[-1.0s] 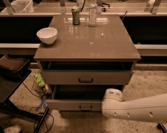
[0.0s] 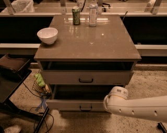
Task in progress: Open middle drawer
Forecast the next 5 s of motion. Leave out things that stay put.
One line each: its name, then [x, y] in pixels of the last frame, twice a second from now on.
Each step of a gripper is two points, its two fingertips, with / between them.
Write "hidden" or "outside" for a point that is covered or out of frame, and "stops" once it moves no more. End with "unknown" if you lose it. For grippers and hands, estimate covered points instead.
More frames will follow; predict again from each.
grey drawer with black handle: [86, 98] [86, 98] [86, 98] [86, 98] [86, 98] [86, 98] [86, 99] [86, 103] [86, 106] [86, 107] [86, 107]
robot gripper: [105, 101]/[108, 106] [102, 96]/[104, 101] [100, 94]/[102, 98] [100, 94]/[102, 99] [99, 95]/[101, 100] [99, 96]/[101, 101] [100, 100]/[101, 103] [104, 107]/[105, 111] [109, 113]/[110, 117] [111, 114]/[112, 118] [107, 111]/[108, 114]

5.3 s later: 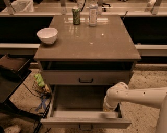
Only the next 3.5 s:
grey drawer with black handle: [86, 107] [86, 108] [86, 110] [85, 112] [85, 114] [85, 115] [85, 116] [85, 116]
robot gripper: [105, 109]/[106, 112] [105, 113]/[106, 117] [107, 118]/[108, 123] [109, 121]/[110, 126] [111, 125]/[112, 130] [111, 124]/[112, 131] [111, 117]/[114, 132] [112, 113]/[114, 132]

